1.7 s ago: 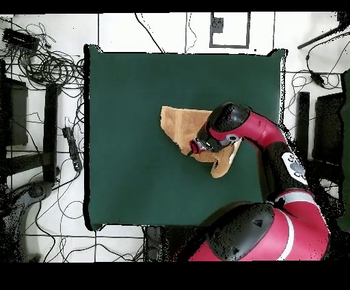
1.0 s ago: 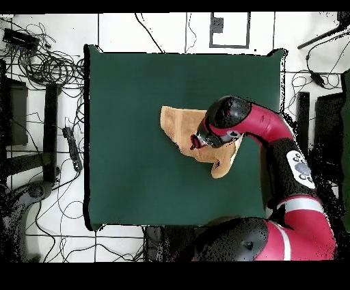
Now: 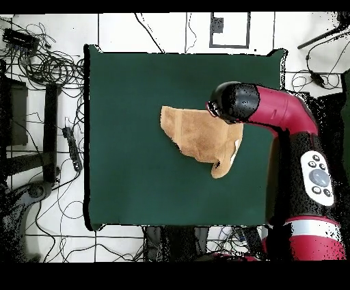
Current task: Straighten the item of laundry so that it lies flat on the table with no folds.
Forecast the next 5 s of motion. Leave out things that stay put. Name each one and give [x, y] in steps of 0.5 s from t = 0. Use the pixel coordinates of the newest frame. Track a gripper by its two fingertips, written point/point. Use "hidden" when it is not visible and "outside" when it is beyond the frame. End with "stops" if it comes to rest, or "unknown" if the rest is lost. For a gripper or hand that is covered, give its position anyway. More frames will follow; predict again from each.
tan towel: [206, 135] [206, 135] [206, 135] [206, 135] [206, 136] [209, 135] [212, 135] [215, 134] [227, 121] [232, 114] [233, 112]
gripper: [219, 105]/[229, 99] [232, 108]/[242, 103] [231, 116]/[240, 110] [230, 123]/[239, 118] [231, 139]/[239, 134] [234, 138]/[242, 133] [242, 134]/[242, 134] [245, 131]/[245, 131] [259, 115]/[259, 115] [263, 102]/[263, 102] [262, 101]/[271, 94]

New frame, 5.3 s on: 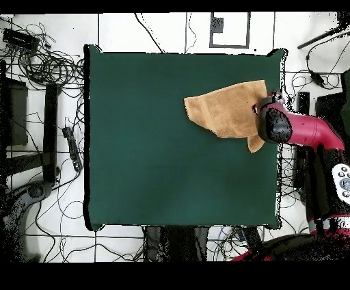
gripper: [262, 98]/[272, 92] [259, 101]/[268, 95] [252, 108]/[261, 102] [251, 112]/[261, 106] [251, 126]/[261, 120] [252, 135]/[262, 129] [254, 134]/[264, 128] [262, 123]/[272, 117] [271, 118]/[271, 118] [271, 118]/[271, 118] [267, 122]/[267, 122]

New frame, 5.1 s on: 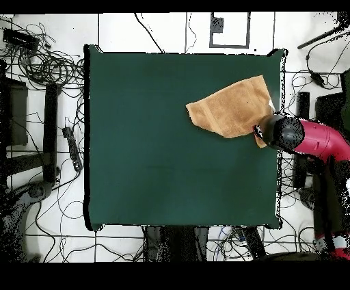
gripper: [266, 123]/[266, 123] [263, 127]/[263, 127] [262, 129]/[262, 129] [256, 134]/[266, 129] [254, 135]/[264, 130] [252, 136]/[261, 131] [248, 136]/[258, 131] [249, 138]/[259, 133] [247, 141]/[257, 137] [247, 142]/[257, 136] [251, 135]/[261, 129]

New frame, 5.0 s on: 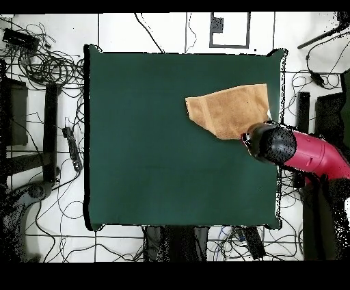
gripper: [251, 134]/[262, 129] [253, 136]/[264, 131] [247, 142]/[258, 136] [237, 141]/[247, 136] [224, 138]/[233, 133] [219, 139]/[229, 133] [217, 140]/[226, 134] [213, 138]/[221, 130] [214, 135]/[221, 128] [219, 138]/[226, 130] [220, 145]/[226, 136]

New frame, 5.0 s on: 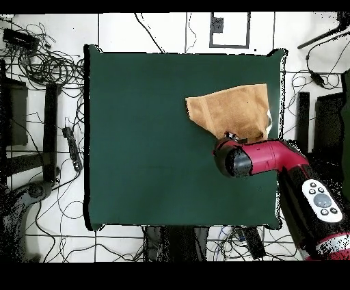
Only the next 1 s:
gripper: [220, 145]/[226, 136] [217, 143]/[222, 134] [220, 135]/[221, 134]

